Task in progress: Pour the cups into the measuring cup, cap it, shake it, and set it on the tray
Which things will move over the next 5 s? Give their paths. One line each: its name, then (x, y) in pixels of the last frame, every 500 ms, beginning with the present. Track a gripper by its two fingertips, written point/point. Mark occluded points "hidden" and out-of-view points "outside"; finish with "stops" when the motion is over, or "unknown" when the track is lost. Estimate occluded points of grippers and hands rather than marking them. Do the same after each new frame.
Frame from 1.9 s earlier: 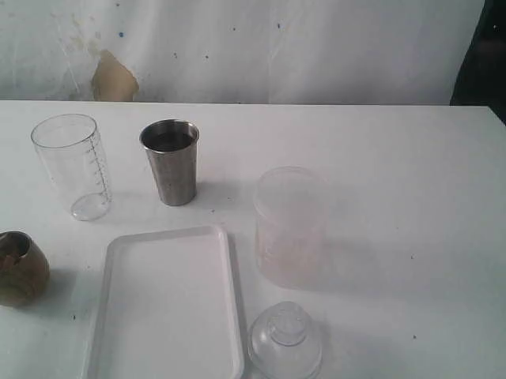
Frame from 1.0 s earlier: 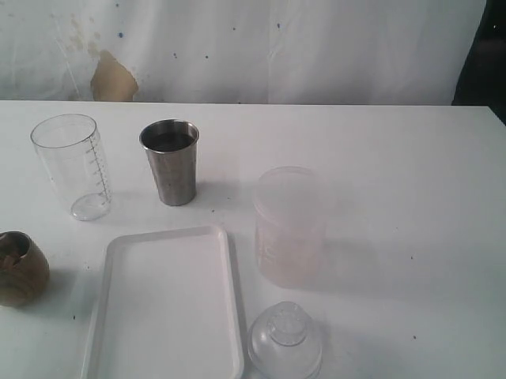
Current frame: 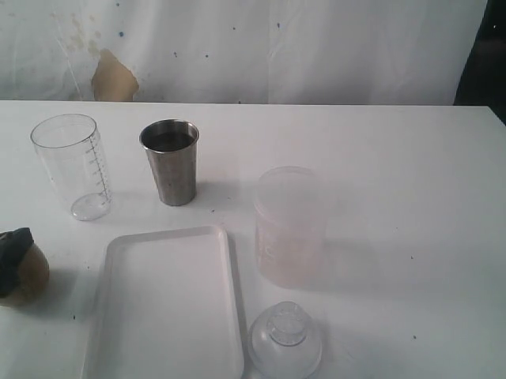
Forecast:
brown wooden cup: (17, 269) (17, 269) (16, 267) (9, 206) (1, 126) (0, 87) (2, 77) (9, 79) (14, 77) (19, 76) (21, 74)
gold coins and brown pieces: hidden (7, 259) (6, 258) hidden hidden hidden hidden (11, 76) hidden hidden (84, 165)
robot's left gripper: outside/(27, 233) outside/(46, 260) outside/(52, 273) outside/(26, 204) outside/(17, 134) outside outside outside/(13, 112) outside/(19, 104) outside outside

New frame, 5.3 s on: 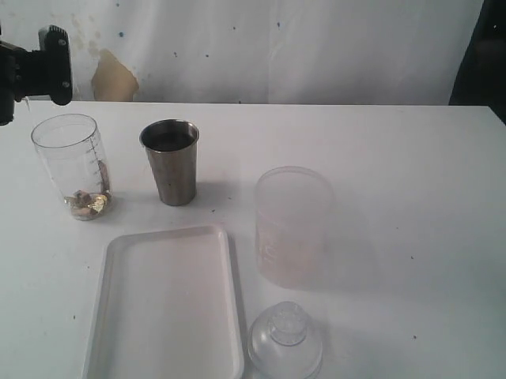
brown wooden cup: (21, 73) (27, 73) (38, 83) (45, 87) (51, 91) hidden hidden hidden (7, 214) (21, 231) (36, 247)
robot's left gripper: outside outside (3, 29)/outside outside (24, 28)/outside outside outside outside/(9, 153) outside/(1, 201) outside/(41, 216) outside/(55, 261)

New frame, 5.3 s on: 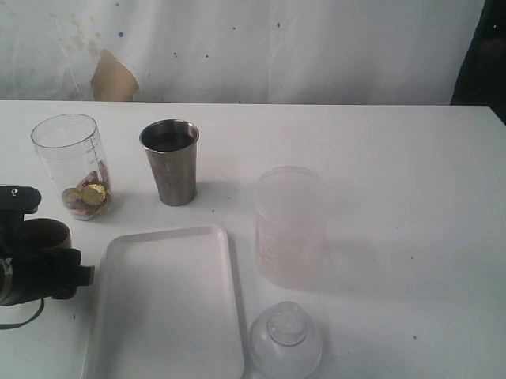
brown wooden cup: (44, 257) (35, 270) stops
robot's left gripper: (9, 261)/(72, 264) outside/(80, 272) outside/(5, 226) outside outside outside outside outside outside outside outside
robot's right gripper: outside outside outside outside outside outside outside outside outside outside (291, 12)/(310, 9)

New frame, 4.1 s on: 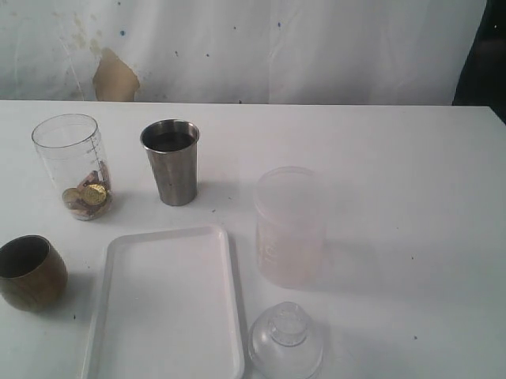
stainless steel cup: (171, 161) (171, 161) (171, 161) (171, 161) (171, 161) (171, 161) (171, 161) (172, 161) (174, 160) (165, 142) (155, 114)
robot's right gripper: outside outside (214, 48)/(243, 36) (78, 164)/(139, 147) (119, 189)/(186, 180) (134, 181)/(198, 177) (149, 171)/(209, 171) (150, 161)/(208, 161) (155, 159)/(200, 156) (143, 151)/(188, 139) (132, 119)/(178, 99)

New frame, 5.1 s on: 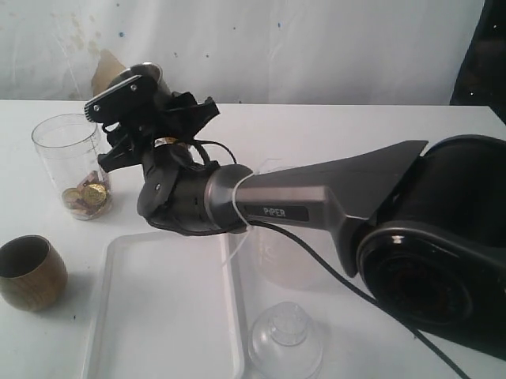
stainless steel cup: (153, 108) (146, 95) (141, 86) (136, 81) (136, 79) (137, 77) (137, 77) (144, 71) (154, 63) (195, 55) (259, 70)
robot's right gripper: (131, 119)/(175, 96) (120, 107)/(160, 76) (113, 104)/(146, 65) (119, 104)/(144, 60) (124, 103)/(145, 57) (126, 99)/(146, 53) (125, 98)/(145, 52) (118, 110)/(153, 73) (125, 87)/(172, 68) (158, 58)/(206, 52) (223, 63)/(259, 60)

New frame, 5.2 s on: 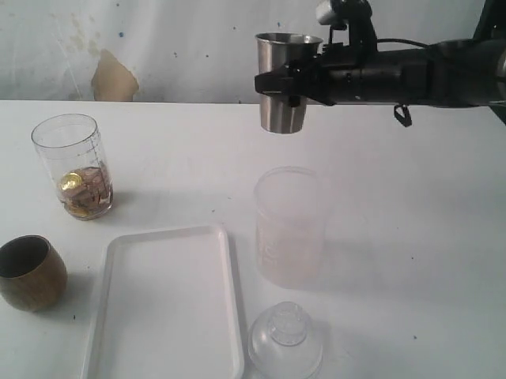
stainless steel cup: (285, 82) (282, 109) (279, 136) (270, 136) (270, 131) (264, 139) (258, 147) (255, 151) (254, 153) stops
robot's right gripper: (256, 83)/(287, 79) (262, 132)/(289, 115) (253, 147)/(275, 134) (248, 146)/(265, 129) (253, 132)/(274, 115) (242, 155)/(262, 138) (238, 154)/(257, 138) (234, 152)/(255, 136) (234, 167)/(256, 150) (264, 181)/(284, 167) (327, 165)/(332, 163)

